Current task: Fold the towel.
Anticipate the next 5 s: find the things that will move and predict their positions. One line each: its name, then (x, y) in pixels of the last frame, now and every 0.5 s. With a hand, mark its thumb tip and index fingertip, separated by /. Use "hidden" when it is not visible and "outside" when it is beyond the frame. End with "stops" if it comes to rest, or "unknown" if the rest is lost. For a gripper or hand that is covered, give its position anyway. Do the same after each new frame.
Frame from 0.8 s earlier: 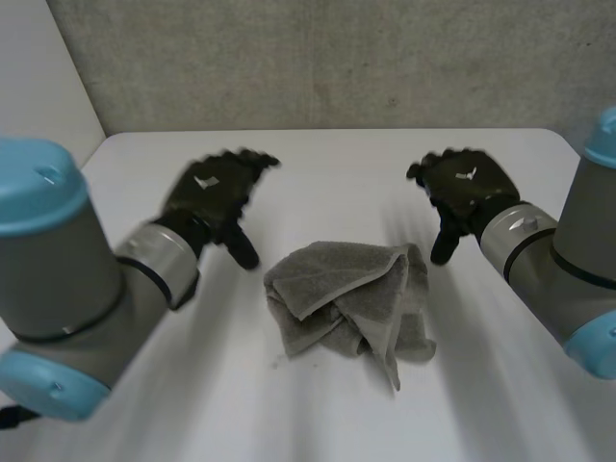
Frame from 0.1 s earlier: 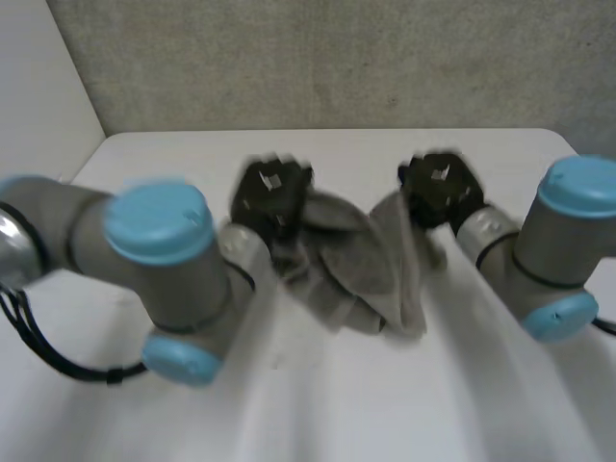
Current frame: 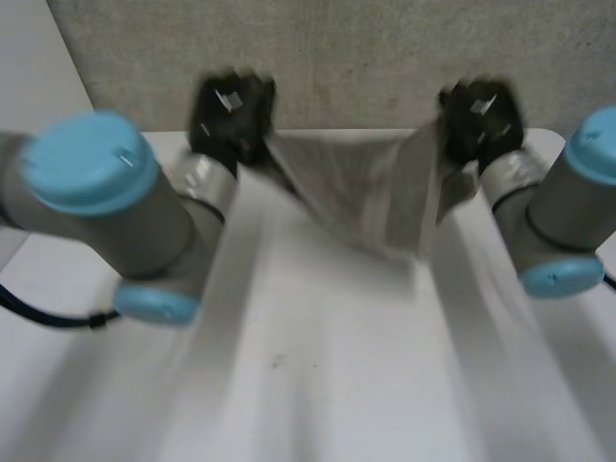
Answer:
gray towel: (364, 186) (340, 264) (360, 269) (372, 267) (371, 268) (370, 268) (370, 268) (370, 268) (370, 264) (390, 252) (314, 215)
left robot hand: (262, 154)/(270, 89) (225, 234)/(236, 186) (239, 259)/(262, 182) (226, 274)/(251, 179) (213, 282)/(237, 187) (209, 286)/(233, 191) (209, 287)/(232, 192) (209, 289)/(232, 193) (209, 291)/(232, 196) (251, 312)/(263, 221) (198, 202)/(211, 131)
right robot hand: (452, 159)/(443, 111) (432, 265)/(414, 224) (453, 248)/(434, 185) (469, 248)/(449, 163) (430, 301)/(411, 238) (400, 336)/(382, 292) (403, 334)/(383, 292) (405, 331)/(384, 292) (414, 293)/(394, 253) (454, 189)/(435, 150) (466, 186)/(450, 150)

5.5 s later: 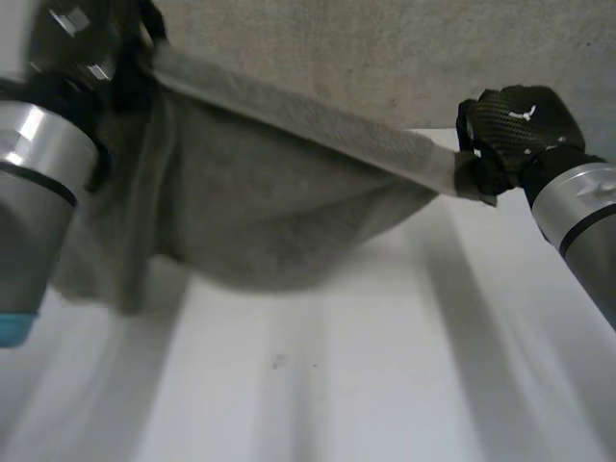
gray towel: (239, 178) (278, 233) (297, 140) (292, 238) (323, 234) stops
left robot hand: (144, 91)/(160, 40) (197, 189)/(211, 147) (184, 134)/(200, 86) (241, 304)/(266, 252) (217, 303)/(252, 224) (186, 299)/(210, 243) (167, 296)/(184, 254) (164, 294)/(182, 253) (162, 292)/(181, 252) stops
right robot hand: (478, 184)/(465, 150) (471, 172)/(460, 140) (459, 118)/(452, 82) (443, 260)/(423, 219) (532, 239)/(520, 210) (530, 251)/(518, 222) (528, 259)/(516, 230) (526, 260)/(515, 231) (525, 262)/(514, 233) (523, 264)/(512, 236) (522, 267)/(511, 239)

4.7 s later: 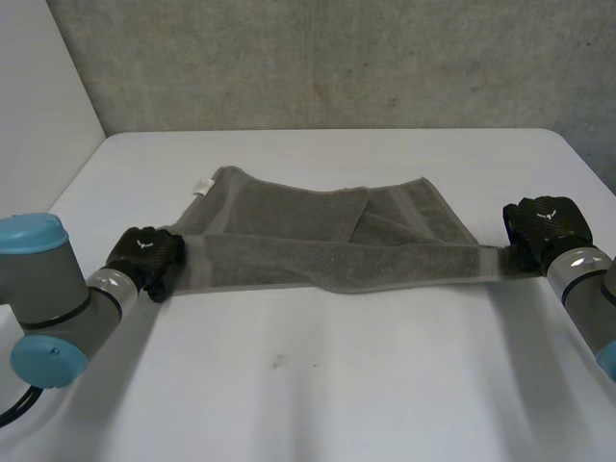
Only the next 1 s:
left robot hand: (159, 297)/(181, 254) (161, 296)/(182, 250) (155, 264)/(171, 234)

